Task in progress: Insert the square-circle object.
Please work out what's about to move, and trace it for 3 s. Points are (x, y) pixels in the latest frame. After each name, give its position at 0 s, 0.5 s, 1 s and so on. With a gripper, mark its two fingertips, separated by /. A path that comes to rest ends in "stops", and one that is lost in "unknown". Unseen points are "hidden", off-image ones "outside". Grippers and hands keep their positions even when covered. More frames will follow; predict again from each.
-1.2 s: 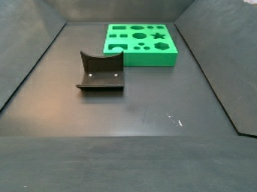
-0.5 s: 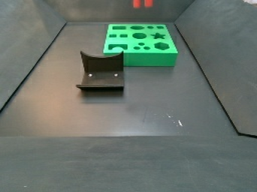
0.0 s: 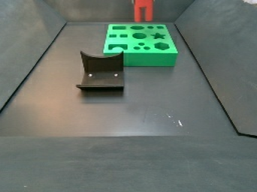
red square-circle peg: (143, 8) (154, 11) (156, 13) (156, 15) (157, 17) (159, 19) (160, 20)
robot gripper: (133, 3)/(154, 1) (145, 9)/(165, 6) (146, 13)/(166, 10) (147, 16)/(166, 13) (148, 19)/(167, 17) (149, 21)/(169, 19) (151, 22)/(169, 21)

